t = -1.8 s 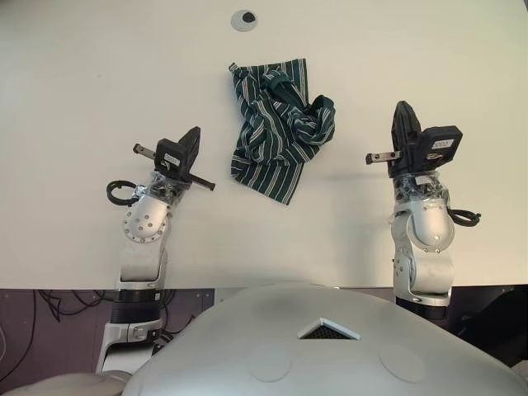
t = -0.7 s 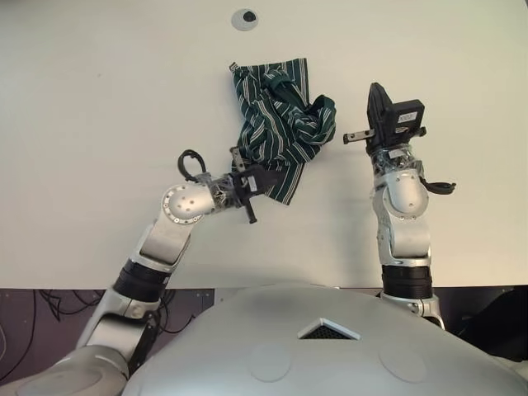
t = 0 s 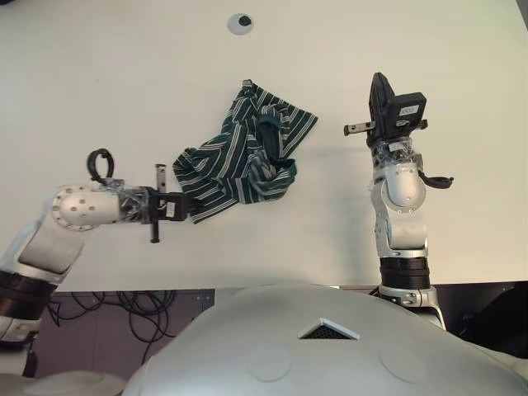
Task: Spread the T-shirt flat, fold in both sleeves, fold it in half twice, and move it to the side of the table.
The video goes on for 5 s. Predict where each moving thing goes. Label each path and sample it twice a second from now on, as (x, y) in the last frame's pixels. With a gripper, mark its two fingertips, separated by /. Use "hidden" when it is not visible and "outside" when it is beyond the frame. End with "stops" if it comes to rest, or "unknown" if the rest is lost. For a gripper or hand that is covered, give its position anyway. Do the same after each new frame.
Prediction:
green striped T-shirt: (244, 154) (229, 163) (227, 167) stops
left gripper: (202, 204)/(202, 207) (206, 191)/(206, 195) (252, 195)/(254, 214) (283, 203)/(281, 224) (246, 168)/(245, 191) (259, 152)/(255, 175) (259, 163)/(256, 179) (260, 174)/(257, 183) (255, 184)/(253, 189) (231, 192)/(229, 200) (227, 206)/(225, 215)
right gripper: (376, 73)/(380, 73) (380, 79)/(384, 78) (371, 82)/(375, 81) (362, 82)/(365, 82) (358, 81)/(361, 81) (340, 82)/(343, 81) (334, 83)/(338, 82) (329, 83)/(332, 83) (322, 86)/(326, 84) (313, 94)/(321, 90) (297, 117)/(303, 106)

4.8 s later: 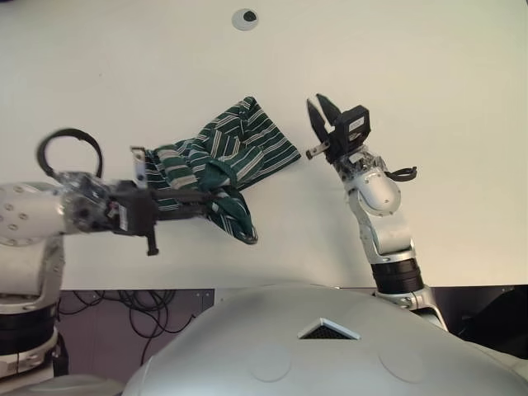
green striped T-shirt: (223, 165) (224, 172) (226, 179) (230, 180) (240, 172) (251, 167) (259, 167) (262, 166) (258, 164) (256, 163) (256, 129)
left gripper: (216, 196)/(214, 206) (242, 221)/(241, 228) (266, 240)/(264, 245) (274, 240)/(272, 245) (271, 216)/(269, 221) (264, 190)/(260, 202) (258, 173)/(248, 196) (276, 191)/(276, 210) (313, 191)/(309, 208) (313, 200)/(311, 208) (243, 121)/(243, 126)
right gripper: (308, 99)/(318, 93) (280, 145)/(280, 126) (255, 184)/(248, 158) (256, 191)/(253, 181) (280, 187)/(279, 182) (302, 163)/(303, 158) (317, 130)/(319, 125) (324, 128)/(327, 122) (316, 125)/(319, 119) (310, 127)/(314, 121) (338, 93)/(343, 88)

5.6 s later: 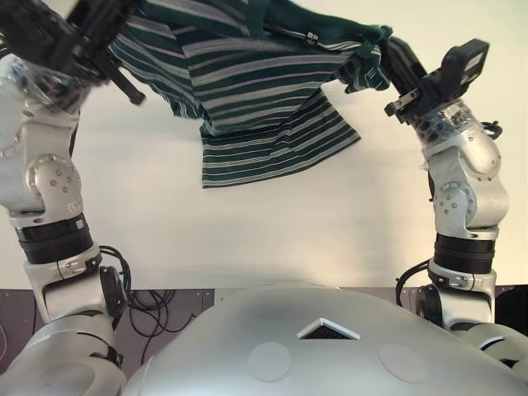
green striped T-shirt: (256, 78) (276, 60) (297, 41) (295, 39) (288, 41) (289, 107) (291, 159) (289, 170) (289, 166) (293, 154) (294, 157)
left gripper: (136, 0)/(142, 4) outside outside outside outside (207, 181)/(206, 185) (204, 195)/(197, 205) (217, 195)/(204, 211) (282, 116)/(283, 120) (269, 93)/(270, 97) (278, 125)/(279, 129)
right gripper: (381, 42)/(388, 37) outside outside outside (413, 29)/(417, 21) (386, 138)/(387, 132) (362, 230)/(363, 218) (357, 243)/(359, 226) (373, 198)/(374, 195) (394, 226)/(395, 222) (380, 183)/(381, 179)

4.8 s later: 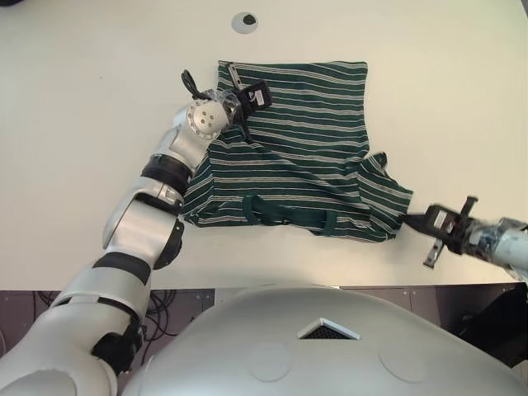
green striped T-shirt: (294, 156) (295, 158) (295, 166) (291, 185) (291, 189) (290, 182) (287, 173) stops
left gripper: (268, 96)/(269, 100) (293, 168)/(293, 172) (283, 230)/(281, 234) (275, 114)/(275, 118) (258, 85)/(259, 90) (243, 92)/(244, 96) (235, 82)/(236, 86) (219, 99)/(220, 103) (198, 136)/(199, 139) (177, 172)/(178, 175) (196, 187)/(198, 191)
right gripper: (398, 219)/(399, 215) (351, 130)/(353, 125) (298, 121)/(299, 118) (297, 150)/(298, 146) (304, 148)/(306, 144) (330, 123)/(332, 119) (329, 97)/(331, 93) (342, 88)/(345, 85) (371, 91)/(375, 89) (399, 94)/(404, 93) (404, 95)/(409, 94)

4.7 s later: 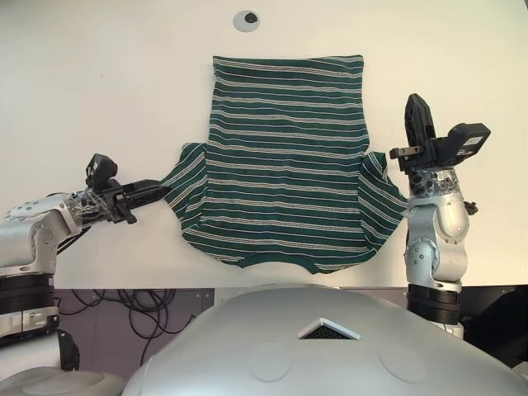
green striped T-shirt: (285, 170) (291, 169) (297, 169) (296, 169) (295, 168) (293, 167) (285, 167) (285, 167) (285, 167) (285, 167) (285, 160)
left gripper: (168, 186)/(170, 190) (215, 188)/(216, 192) (245, 196)/(249, 204) (254, 168)/(261, 178) (257, 158)/(265, 168) (258, 153)/(266, 165) (256, 149)/(264, 162) (210, 176)/(212, 200) (196, 208)/(197, 237) (215, 218)/(212, 243) (216, 195)/(214, 214)
right gripper: (411, 95)/(416, 94) (400, 95)/(405, 93) (393, 117)/(403, 115) (398, 188)/(415, 187) (393, 199)/(405, 197) (384, 193)/(388, 191) (309, 212)/(316, 206) (349, 208)/(372, 185) (372, 250)/(385, 221) (347, 255)/(347, 228) (356, 226)/(357, 206)

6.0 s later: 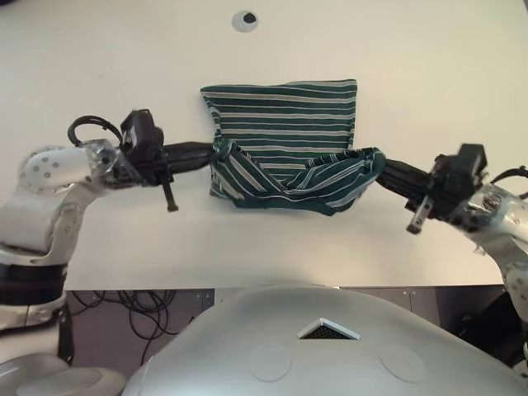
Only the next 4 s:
green striped T-shirt: (287, 148) (289, 137) (292, 126) (294, 115) (295, 115) (291, 135) (287, 165) (285, 168) (281, 169)
left gripper: (219, 148)/(219, 154) (229, 120)/(230, 126) (240, 92)/(242, 98) (251, 64)/(253, 69) (276, 142)/(277, 146) (265, 144)/(265, 148) (252, 130)/(252, 134) (249, 126)/(250, 132) (223, 149)/(226, 167)
right gripper: (374, 169)/(377, 162) (378, 138)/(381, 131) (381, 106)/(384, 100) (385, 74)/(388, 68) (343, 92)/(346, 88) (306, 144)/(307, 140) (276, 200)/(277, 196) (290, 192)/(292, 187) (329, 213)/(336, 196)

